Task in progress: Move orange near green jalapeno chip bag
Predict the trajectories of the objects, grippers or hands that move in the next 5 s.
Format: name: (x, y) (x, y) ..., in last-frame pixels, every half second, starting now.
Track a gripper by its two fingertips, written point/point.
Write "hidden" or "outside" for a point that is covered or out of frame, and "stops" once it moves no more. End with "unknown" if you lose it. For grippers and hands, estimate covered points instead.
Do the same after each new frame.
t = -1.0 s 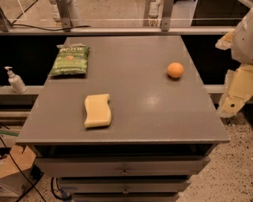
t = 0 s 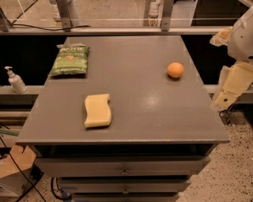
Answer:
orange: (175, 70) (175, 70) (175, 70) (175, 70) (175, 70) (175, 70) (175, 70) (175, 70) (175, 70) (169, 61) (166, 57)
robot gripper: (216, 108)/(211, 41) (206, 102)/(206, 41) (199, 96)/(203, 40) (191, 89)/(198, 40) (185, 86)/(194, 43) (179, 84)/(189, 46) (173, 83)/(185, 49) (171, 80)/(179, 57) (169, 76)/(174, 64) (163, 69)/(166, 56) (161, 65)/(162, 52)

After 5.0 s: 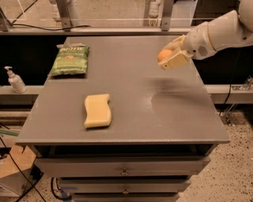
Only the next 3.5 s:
orange: (166, 57) (153, 56) (132, 57) (106, 59) (92, 63) (85, 67) (89, 68) (93, 69)
robot gripper: (161, 65)/(162, 52) (147, 64)/(149, 50) (126, 64)/(128, 51) (101, 65)/(104, 52) (86, 69)/(90, 57) (79, 73)/(83, 61) (78, 77)/(86, 58) (76, 80)/(89, 54)

